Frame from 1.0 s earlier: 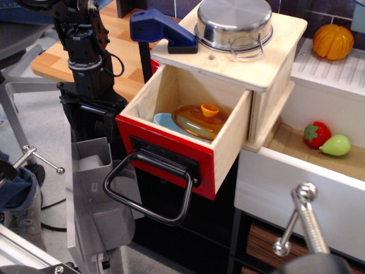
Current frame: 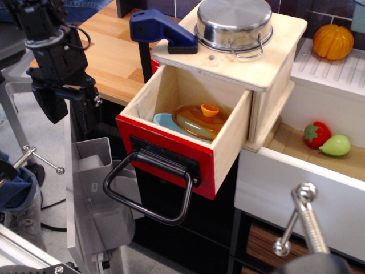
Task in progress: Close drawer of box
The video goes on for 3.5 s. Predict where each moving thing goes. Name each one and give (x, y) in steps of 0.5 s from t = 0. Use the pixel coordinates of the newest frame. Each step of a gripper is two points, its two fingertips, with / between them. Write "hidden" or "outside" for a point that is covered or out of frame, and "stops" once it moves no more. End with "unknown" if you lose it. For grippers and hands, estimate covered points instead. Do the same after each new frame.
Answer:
red-fronted wooden drawer: (182, 136) (182, 136) (182, 136) (183, 136) (183, 135) (188, 132) (187, 132) (194, 111)
blue pot with orange lid: (195, 126) (195, 126) (195, 126) (195, 125) (196, 125) (199, 123) (198, 123) (208, 105)
black robot gripper: (55, 122)/(88, 132) (58, 129)/(96, 138) (98, 130)/(140, 135) (107, 162)/(152, 172) (130, 166)/(178, 178) (136, 179)/(181, 191) (136, 181)/(180, 194) (136, 124)/(179, 135)

